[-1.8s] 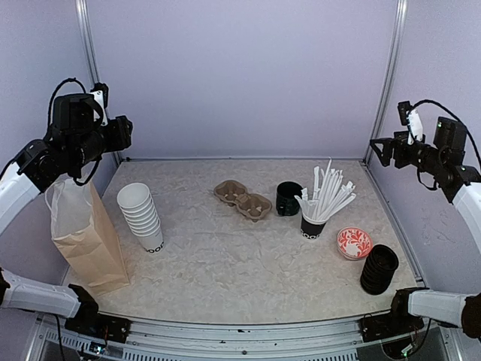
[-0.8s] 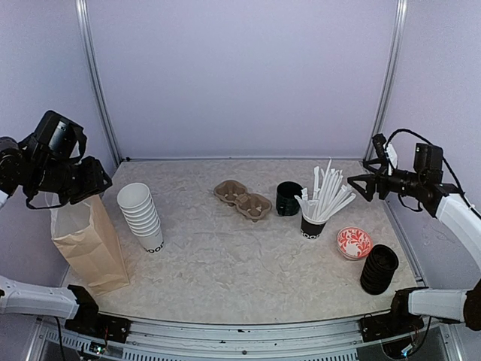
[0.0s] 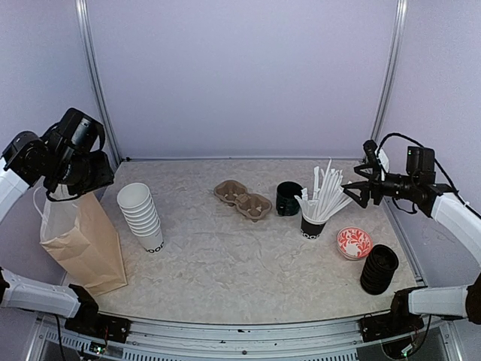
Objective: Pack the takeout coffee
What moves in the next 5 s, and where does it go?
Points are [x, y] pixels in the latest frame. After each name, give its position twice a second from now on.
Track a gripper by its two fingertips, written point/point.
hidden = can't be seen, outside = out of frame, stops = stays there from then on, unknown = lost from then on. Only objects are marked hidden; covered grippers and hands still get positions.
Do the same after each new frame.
brown paper bag: [81, 239] [86, 237] [86, 237] [90, 227] [99, 209] [108, 193] [117, 177] [123, 167] stops
robot's left gripper: [97, 182]/[113, 176] [75, 139]/[93, 127] [77, 175]/[95, 165] [87, 183]/[95, 180] [107, 158]/[107, 158] [128, 135]/[128, 135] [123, 125]/[132, 124] [143, 99]/[159, 99] [151, 183]/[163, 185] [139, 190]/[149, 192] [139, 194]/[146, 195]
robot's right gripper: [342, 188]/[355, 170] [340, 192]/[352, 173] [338, 194]/[350, 174] [337, 195]/[349, 176] [335, 197]/[347, 178] [335, 198]/[346, 180] [334, 200]/[346, 182] [333, 204]/[345, 186] [338, 195]/[350, 176] [350, 204]/[354, 187] [338, 218]/[338, 194]

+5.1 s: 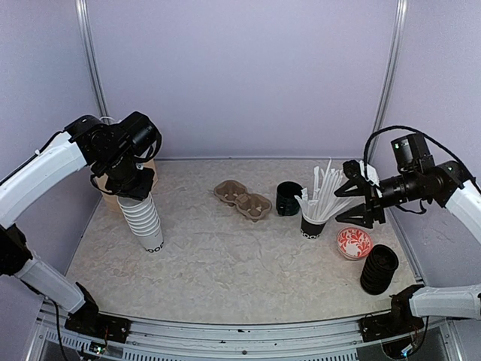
stack of white paper cups: [142, 220] [142, 220] [142, 220] [142, 218] [145, 211] [150, 209] [155, 207] [160, 203] [163, 203] [164, 203] [167, 204]
white paper cup: [137, 203] [137, 203] [137, 203] [136, 201] [136, 193] [140, 186] [145, 183] [150, 179] [152, 180] [154, 182] [157, 185]
robot's left gripper: [139, 195]/[146, 196] [143, 188]/[152, 189] [147, 196]/[151, 196] [147, 196]/[148, 196] [138, 175]/[138, 175] [147, 176]/[148, 176] [159, 169]/[160, 169] [156, 165]/[157, 165] [157, 162]/[157, 162] [157, 168]/[157, 168] [165, 171]/[165, 171]
robot's right gripper: [337, 219]/[336, 195] [334, 217]/[334, 194] [333, 217]/[333, 193] [332, 216]/[332, 193] [331, 215]/[331, 192] [329, 210]/[329, 187] [324, 203]/[321, 180] [285, 174]/[287, 155] [214, 161]/[226, 154] [175, 163]/[191, 158] [171, 173]/[185, 172]

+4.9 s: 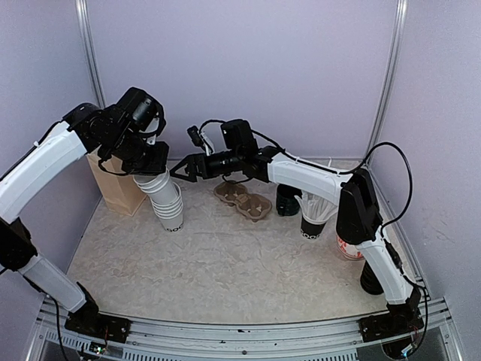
white paper cup: [157, 185] [158, 184] [157, 179] [163, 167] [183, 176] [223, 225] [252, 258] [257, 261] stops
robot's left gripper: [163, 170]/[164, 170] [165, 171]/[165, 171] [166, 167]/[166, 167] [159, 147]/[159, 147] [187, 158]/[188, 158] [248, 234]/[249, 235] [260, 256]/[263, 259] [265, 217]/[281, 238] [245, 177]/[265, 193] [241, 174]/[262, 190] [243, 176]/[264, 194]
robot's right gripper: [171, 174]/[186, 172] [169, 171]/[180, 171] [170, 170]/[184, 171] [171, 159]/[186, 156] [243, 122]/[251, 108] [334, 207]/[330, 178] [356, 243]/[353, 223] [379, 260]/[378, 243] [383, 275]/[383, 259] [382, 274]/[383, 264] [382, 269]/[383, 262]

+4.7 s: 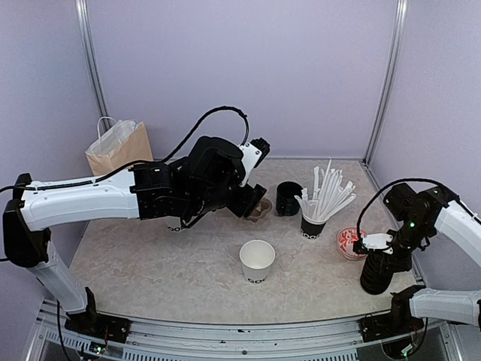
black plastic lid: [382, 258] [381, 256] [381, 254] [383, 247] [369, 181] [341, 143] [341, 142] [342, 143] [342, 145] [332, 163] [259, 161]
robot's left gripper: [243, 176]/[264, 193] [243, 176]/[264, 194] [243, 176]/[264, 195] [244, 178]/[264, 196] [259, 173]/[276, 190] [288, 151]/[313, 179] [314, 142]/[337, 172] [328, 133]/[349, 163] [331, 134]/[349, 160] [324, 147]/[341, 169] [246, 150]/[268, 167]
robot's right gripper: [382, 273]/[383, 265] [382, 267]/[382, 263] [382, 266]/[382, 264] [384, 259]/[384, 258] [372, 201]/[372, 200] [348, 160]/[348, 159] [354, 159]/[353, 158] [352, 160]/[351, 159] [352, 162]/[351, 160] [352, 180]/[341, 160] [317, 222]/[312, 200]

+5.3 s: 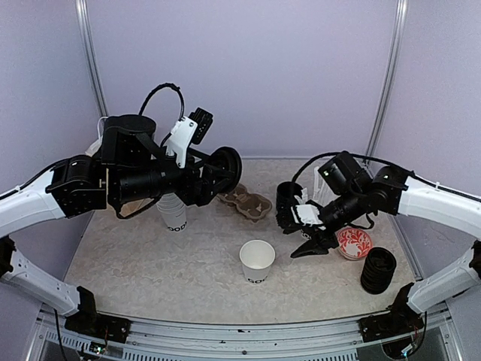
white paper cup: [257, 261] [257, 262] [251, 270] [242, 284] stops
black plastic lid: [225, 170] [208, 178] [198, 188] [206, 212] [239, 258] [245, 271] [245, 275] stops
robot's left gripper: [210, 160]/[232, 175] [191, 170]/[212, 186] [180, 174]/[201, 191] [193, 198]/[210, 218] [233, 245]/[245, 271] [240, 257]/[250, 282] [241, 260]/[250, 285] [240, 259]/[249, 285] [241, 263]/[250, 289] [242, 262]/[251, 289] [241, 255]/[255, 290]
robot's right gripper: [292, 256]/[286, 233] [281, 268]/[277, 243] [265, 286]/[257, 266] [276, 285]/[266, 262] [289, 268]/[280, 244] [300, 265]/[292, 241] [304, 267]/[296, 243] [304, 268]/[296, 244] stops

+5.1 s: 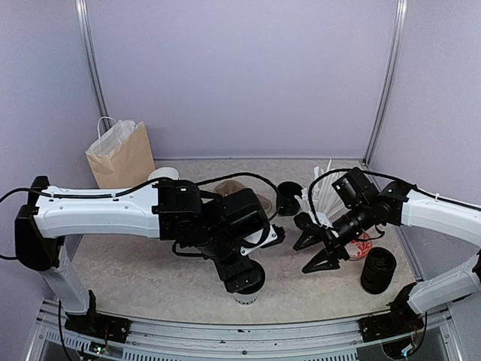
white paper cup: [246, 284] [246, 284] [246, 284] [246, 284] [246, 284] [247, 284] [247, 284] [246, 293] [245, 298] stops
black plastic lid: [247, 277] [246, 276] [246, 276] [246, 276] [247, 276] [247, 277] [248, 277] [247, 286] [246, 291] stops
robot's left gripper: [238, 249]/[253, 284] [197, 241]/[216, 245] [214, 262]/[230, 261] [214, 265]/[228, 265] [217, 272]/[230, 271] [222, 273]/[232, 273] [223, 270]/[233, 271] [229, 255]/[246, 258] [212, 284]/[228, 284] [215, 296]/[228, 296] [220, 299]/[232, 300]
robot's right gripper: [303, 270]/[296, 249] [285, 267]/[283, 258] [269, 264]/[269, 257] [264, 272]/[263, 264] [264, 274]/[264, 267] [265, 276]/[265, 270] [266, 277]/[266, 269] [268, 284]/[264, 272] [272, 296]/[268, 285] [268, 285]/[265, 276] [262, 281]/[260, 274]

